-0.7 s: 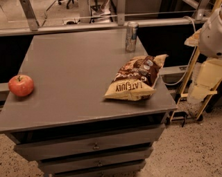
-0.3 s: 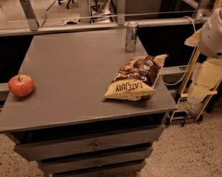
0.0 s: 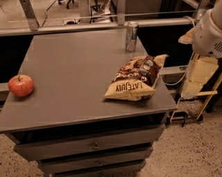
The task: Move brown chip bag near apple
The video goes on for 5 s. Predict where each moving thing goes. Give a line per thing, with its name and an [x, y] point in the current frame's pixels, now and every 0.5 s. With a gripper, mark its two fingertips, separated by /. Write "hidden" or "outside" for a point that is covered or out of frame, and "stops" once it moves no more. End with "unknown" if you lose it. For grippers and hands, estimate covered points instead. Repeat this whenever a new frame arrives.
brown chip bag: [136, 78] [136, 78] [134, 76] [132, 74] [130, 73] [128, 70] [122, 60] [114, 51] [98, 51] [81, 54] [74, 57]
robot gripper: [179, 41]/[186, 97] [149, 50]/[160, 87] [136, 56]/[147, 80] [132, 58]/[142, 75] [132, 57]/[139, 70] [129, 53]/[136, 63] [124, 41]/[129, 52] [116, 30]/[121, 40] [99, 31]/[104, 41] [82, 36]/[87, 45] [75, 38]/[80, 46]

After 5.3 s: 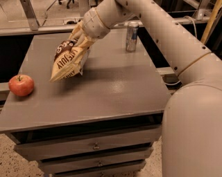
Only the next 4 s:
brown chip bag: [70, 57] [65, 57] [59, 60] [54, 64] [50, 68] [53, 74] [59, 80] stops
robot gripper: [71, 38]/[76, 46] [66, 38]/[70, 46] [59, 41]/[64, 49] [55, 44]/[59, 52] [50, 47]/[55, 55] [43, 46]/[59, 62] [39, 30]/[68, 70] [41, 16]/[69, 64] [40, 0]/[69, 50]

